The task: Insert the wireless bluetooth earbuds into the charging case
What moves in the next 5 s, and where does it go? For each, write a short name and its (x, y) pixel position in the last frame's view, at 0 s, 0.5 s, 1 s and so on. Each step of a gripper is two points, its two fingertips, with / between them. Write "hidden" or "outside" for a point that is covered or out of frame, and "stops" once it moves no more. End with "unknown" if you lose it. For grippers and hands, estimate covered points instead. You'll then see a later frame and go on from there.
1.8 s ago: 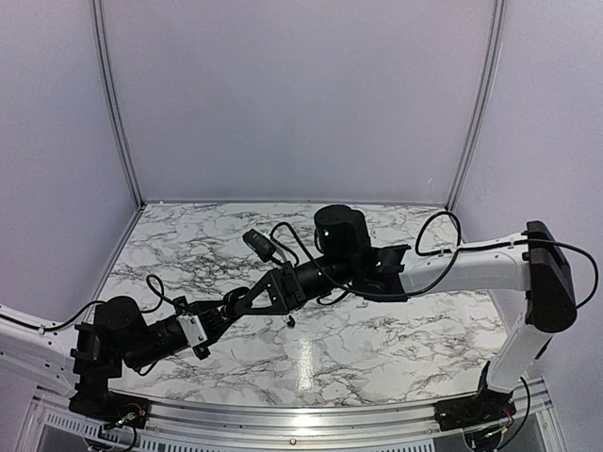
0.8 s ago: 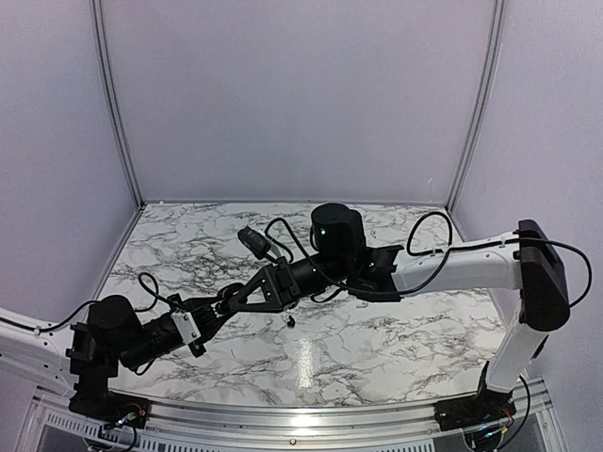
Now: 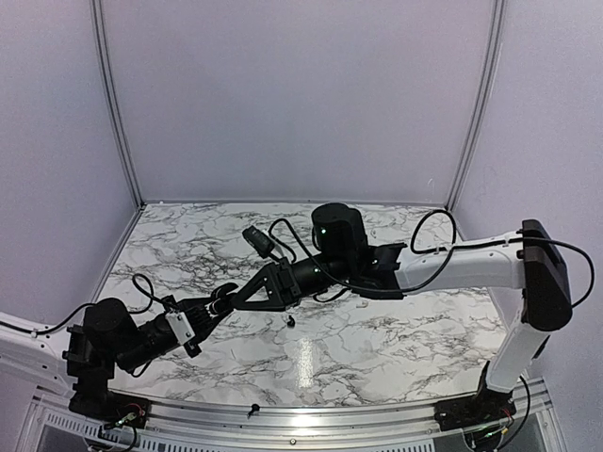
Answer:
black charging case: (223, 299) (197, 267) (183, 256) (179, 254) (177, 253) (176, 253) (179, 255) (193, 264) (212, 276) (225, 283) (230, 283)
black earbud: (253, 411) (258, 416) (259, 416) (259, 416) hidden hidden (260, 414) (263, 345) (248, 285) hidden hidden
robot's left gripper: (224, 296)/(232, 310) (196, 268)/(205, 278) (185, 261)/(195, 268) (180, 259)/(190, 266) (180, 259)/(190, 266) (179, 258)/(189, 265) (181, 260)/(191, 267) (191, 267)/(201, 275) (214, 278)/(222, 288) (228, 286)/(234, 298) (235, 289)/(241, 301)
robot's right gripper: (235, 301)/(238, 303) (286, 340)/(292, 325) (260, 404)/(262, 389) (258, 424)/(259, 410) (261, 427)/(261, 415) (261, 424)/(261, 414) (263, 418)/(262, 411) (272, 343)/(274, 337) (256, 272)/(259, 264) (241, 274)/(244, 266) (233, 284)/(236, 276)

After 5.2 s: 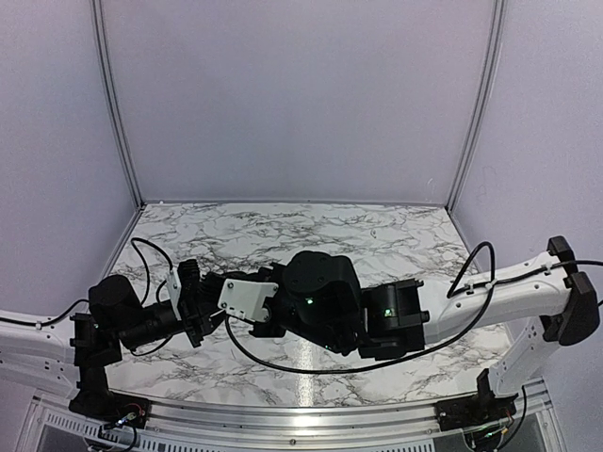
black charging case: (233, 283) (232, 282) (231, 281) (226, 275) (216, 265) (207, 259) (202, 257) stops
black earbud: hidden hidden hidden hidden (214, 270) (205, 264) (201, 261) stops
black earbud: hidden hidden hidden hidden (290, 322) (290, 322) (290, 322) (290, 322) (290, 321) (287, 318) (274, 318)
robot's left gripper: (236, 289)/(241, 301) (235, 287)/(241, 299) (233, 285)/(239, 296) (231, 281)/(237, 293) (217, 269)/(225, 279) (207, 263)/(216, 271) stops
robot's right gripper: (233, 286)/(236, 278) (230, 286)/(233, 278) (224, 296)/(228, 281) (223, 298)/(232, 269) (289, 251)/(303, 231) (294, 332)/(310, 316) (289, 339)/(305, 325) (288, 329)/(300, 318) (293, 321)/(299, 315) stops

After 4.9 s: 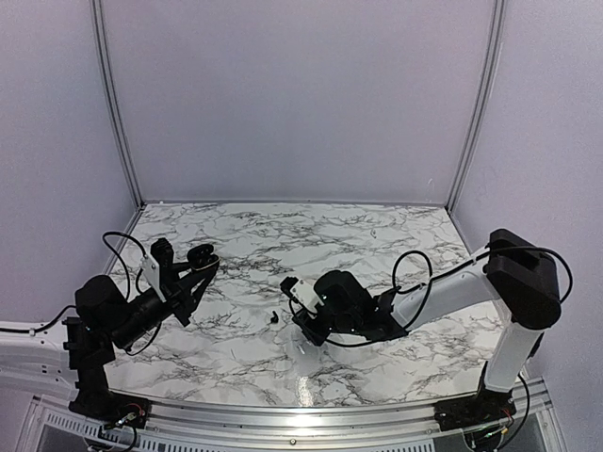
black charging case: (203, 256) (200, 256) (199, 257) (198, 256) (198, 256) (202, 266) (212, 284) (225, 308) (232, 318) (237, 317) (239, 317)
black earbud: (202, 261) (200, 261) (198, 262) (197, 261) (197, 261) (201, 270) (209, 289) (220, 313) (228, 323) (232, 322) (234, 321)
black earbud: (274, 318) (274, 318) (274, 318) (274, 318) (273, 318) (277, 312) (283, 299) (277, 300) (268, 322) (263, 324) (260, 321)
robot's left gripper: (205, 262)/(213, 270) (204, 262)/(213, 270) (202, 262)/(210, 270) (201, 262)/(209, 270) (201, 261)/(209, 270) (201, 261)/(209, 270) (216, 287)/(222, 298) (227, 309)/(231, 324) (234, 317)/(237, 332) (239, 316)/(242, 331) (238, 313)/(242, 328)
robot's right gripper: (295, 319)/(299, 315) (271, 319)/(282, 306) (274, 326)/(285, 314) (271, 323)/(281, 312) (271, 320)/(277, 313) (277, 320)/(281, 316) (280, 305)/(284, 299) (279, 308)/(280, 299) (270, 336)/(270, 326) (262, 331)/(262, 321) (262, 329)/(264, 320)

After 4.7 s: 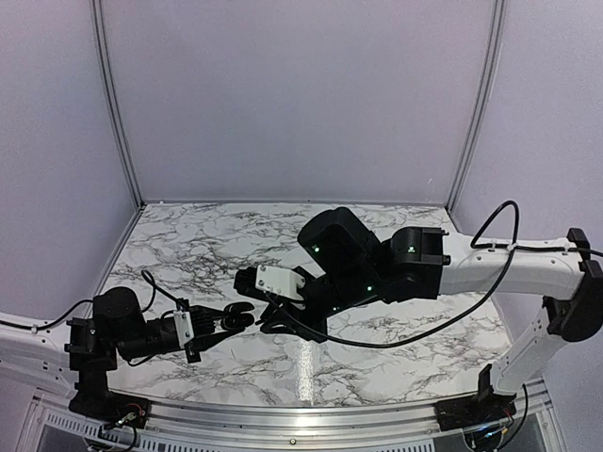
black charging case: (238, 316) (239, 317) (239, 317) (239, 317) (238, 315) (238, 313) (237, 310) (233, 308) stops
black earbud: (234, 321) (234, 322) (235, 322) (234, 321) (234, 320) (234, 318) (233, 315) (230, 312) stops
black earbud: (261, 321) (258, 321) (255, 321) (250, 319) (247, 318) (245, 316) (242, 313) (239, 311) (237, 309) stops
robot's left gripper: (239, 314)/(243, 329) (240, 315)/(244, 330) (239, 316)/(243, 330) (238, 314)/(243, 329) (238, 314)/(243, 329) (238, 314)/(242, 328) (235, 311)/(240, 325) (233, 308)/(238, 322) (231, 306)/(237, 320) (229, 299)/(235, 313) (234, 305)/(240, 320)
robot's right gripper: (262, 330)/(263, 321) (260, 327)/(262, 318) (256, 328)/(258, 319) (253, 321)/(256, 313) (252, 321)/(255, 313) (250, 321)/(253, 313) (247, 317)/(250, 310) (243, 314)/(248, 307) (238, 316)/(245, 303) (233, 308)/(244, 289) (231, 295)/(243, 272)

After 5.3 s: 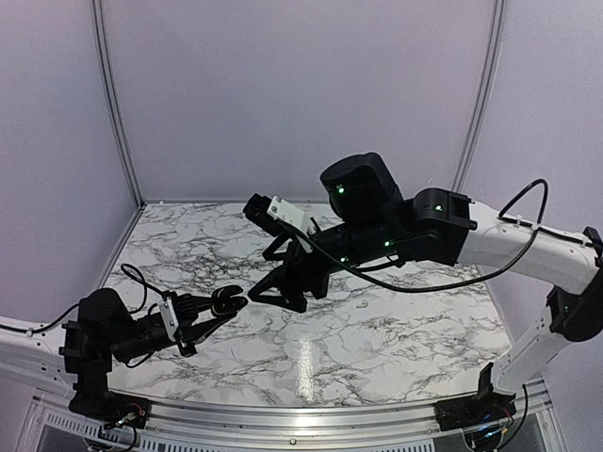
black charging case: (228, 300) (231, 306) (234, 309) (235, 306) (235, 306) (234, 303) (235, 302) (238, 305) (230, 268) (218, 233) (213, 233)
black earbud: (236, 302) (238, 309) (242, 313) (241, 311) (241, 311) (240, 308) (242, 306) hidden hidden hidden hidden
robot's left gripper: (229, 299)/(235, 314) (233, 306)/(237, 322) (238, 310)/(241, 326) (239, 308)/(242, 323) (239, 307)/(242, 323) (238, 305)/(241, 320) (239, 303)/(242, 318) (240, 304)/(243, 319) (232, 270)/(238, 280) (215, 230)/(223, 231) (213, 238)/(219, 236)
robot's right gripper: (251, 296)/(265, 257) (259, 311)/(269, 264) (252, 320)/(261, 273) (247, 315)/(259, 270) (239, 316)/(251, 271) (246, 305)/(254, 262) (248, 326)/(247, 283) (241, 338)/(237, 300) (257, 319)/(256, 281) (287, 284)/(297, 253) (303, 277)/(317, 251)

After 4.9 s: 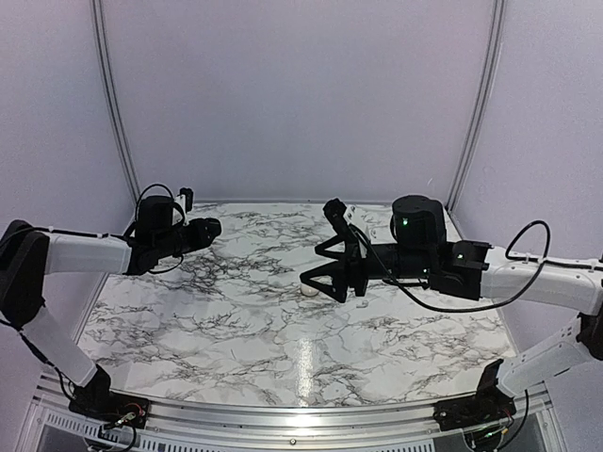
black charging case: (210, 228) (222, 247) (222, 256) stops
round cream charging case: (309, 287) (309, 287) (309, 287) (309, 287) (309, 287) (309, 287) (309, 287) (309, 287) hidden hidden (279, 286)
robot's left gripper: (211, 233)/(218, 230) (221, 251)/(227, 248) (221, 261)/(227, 258) (201, 260)/(227, 247) (183, 233)/(210, 221) (181, 233)/(212, 225) (177, 236)/(208, 229) (176, 236)/(207, 230) (178, 232)/(208, 228) (190, 242)/(216, 240) (230, 274)/(248, 277)
robot's right gripper: (302, 277)/(316, 251) (304, 277)/(319, 252) (305, 275)/(321, 250) (314, 267)/(332, 246) (312, 282)/(334, 266) (306, 296)/(330, 281) (297, 296)/(318, 284) (295, 297)/(312, 284) (302, 297)/(315, 285) (299, 302)/(309, 287) (284, 290)/(293, 267)

